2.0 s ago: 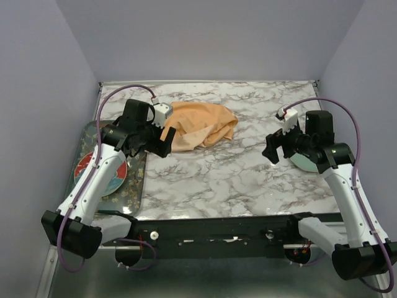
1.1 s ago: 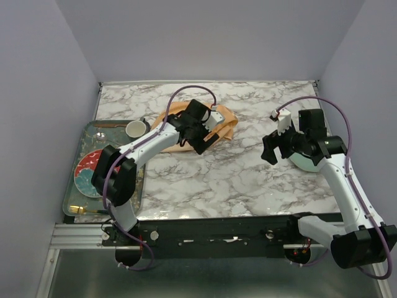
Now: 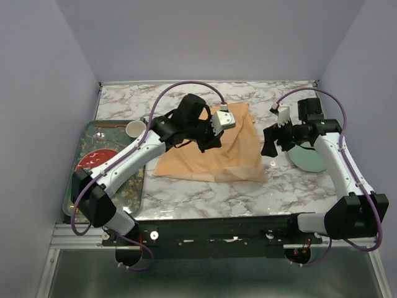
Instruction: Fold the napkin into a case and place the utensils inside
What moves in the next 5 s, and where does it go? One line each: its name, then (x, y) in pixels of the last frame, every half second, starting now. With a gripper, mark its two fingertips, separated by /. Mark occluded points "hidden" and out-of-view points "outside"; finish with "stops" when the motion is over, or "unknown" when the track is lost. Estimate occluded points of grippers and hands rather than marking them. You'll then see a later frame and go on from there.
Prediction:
orange cloth napkin: (215, 146) (216, 148) (216, 148) (216, 148) (216, 147) (217, 145) (218, 143) (228, 124) (235, 124) (232, 104) (226, 59)
robot's left gripper: (221, 145)/(221, 145) (192, 156)/(197, 165) (175, 168)/(179, 178) (170, 166)/(174, 177) (164, 166)/(169, 177) (162, 170)/(163, 183) (164, 172)/(164, 172) (161, 118)/(161, 118) (150, 97)/(150, 97) (167, 61)/(167, 61) (157, 10)/(157, 10)
robot's right gripper: (262, 153)/(276, 144) (258, 156)/(271, 150) (261, 171)/(269, 167) (260, 176)/(268, 173) (263, 172)/(263, 172) (265, 167)/(265, 167) (266, 158)/(266, 158) (287, 101)/(287, 101) (320, 77)/(320, 77) (298, 45)/(298, 45) (300, 5)/(300, 5)

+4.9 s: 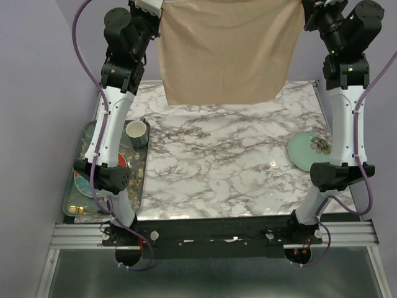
orange cloth napkin: (228, 50) (215, 95) (219, 132) (220, 139) (222, 144) (222, 146) (220, 146) (223, 151) (225, 155) stops
robot's left gripper: (156, 2)/(156, 2) (169, 114)/(169, 114) (171, 166)/(171, 166) (172, 189)/(173, 196) (169, 183)/(171, 191) (172, 168)/(176, 175) (170, 181)/(172, 187) (164, 186)/(166, 195) (168, 177)/(171, 189) (174, 104)/(185, 110) (169, 98)/(178, 100)
robot's right gripper: outside (267, 104)/(267, 104) (265, 142)/(265, 142) (270, 180)/(271, 172) (275, 170)/(277, 159) (268, 173)/(272, 167) (273, 185)/(275, 180) (276, 189)/(278, 184) (271, 178)/(275, 167) (260, 98)/(274, 91) (259, 99)/(273, 96)

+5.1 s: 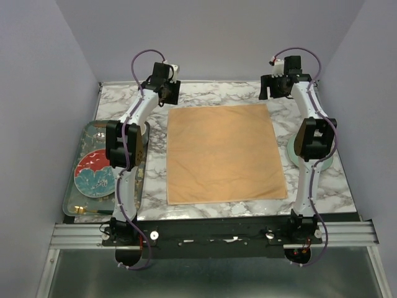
robot's left gripper: (168, 100)/(176, 102) (166, 106)/(175, 108) (164, 110)/(173, 111) (161, 111)/(170, 112) (163, 112)/(171, 113) (163, 114)/(172, 115) (164, 114)/(172, 115) (164, 112)/(172, 113) (167, 107)/(175, 109) (174, 110)/(181, 112) (178, 112)/(178, 112)
robot's right gripper: (259, 99)/(273, 97) (260, 106)/(271, 106) (261, 103)/(269, 103) (258, 108)/(265, 107) (259, 108)/(269, 107) (260, 107)/(270, 106) (261, 107)/(271, 106) (264, 109)/(264, 109) stops

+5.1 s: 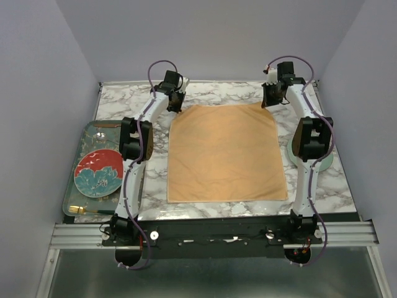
orange cloth napkin: (226, 154) (226, 153) (226, 166) (226, 173) stops
robot's left gripper: (177, 111)/(177, 111) (177, 104)/(177, 104) (172, 135)/(172, 135) (176, 169)/(176, 169) (172, 184)/(172, 185) (172, 176)/(174, 186) (176, 173)/(178, 182) (178, 172)/(181, 181) (178, 176)/(180, 184) (178, 181)/(179, 186) (176, 191)/(176, 193)
robot's right gripper: (262, 107)/(262, 107) (264, 108)/(264, 108) (271, 131)/(271, 131) (277, 168)/(277, 168) (277, 180)/(284, 171) (272, 166)/(279, 157) (275, 173)/(277, 170) (274, 174)/(279, 168) (273, 171)/(278, 165) (276, 177)/(278, 175) (281, 193)/(281, 191)

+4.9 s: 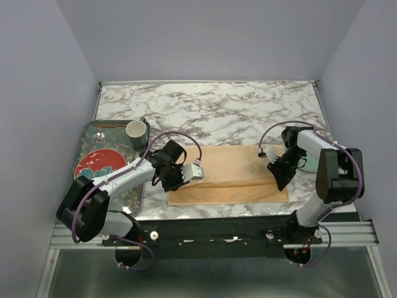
orange cloth napkin: (227, 175) (227, 175) (227, 175) (225, 167) stops
robot's left gripper: (176, 188)/(177, 190) (173, 192)/(173, 196) (179, 173)/(181, 177) (174, 163)/(176, 167) (171, 161)/(174, 168) (169, 171)/(172, 178) (169, 170)/(172, 177) (169, 176)/(170, 182) (170, 180)/(171, 185) (171, 181)/(171, 181) (173, 178)/(173, 178)
robot's right gripper: (280, 189)/(281, 188) (279, 185)/(281, 180) (273, 175)/(277, 171) (271, 171)/(275, 168) (275, 166)/(279, 161) (274, 179)/(277, 175) (272, 182)/(275, 178) (274, 180)/(274, 180) (274, 180)/(274, 180) (272, 181)/(277, 174) (270, 186)/(274, 178)

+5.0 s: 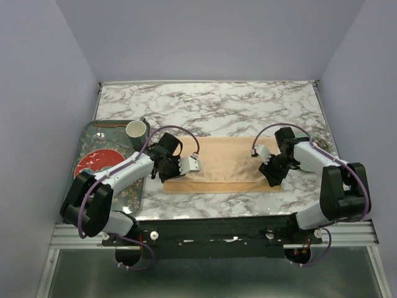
robot's right gripper: (270, 185)/(274, 178) (273, 181)/(273, 181) stops

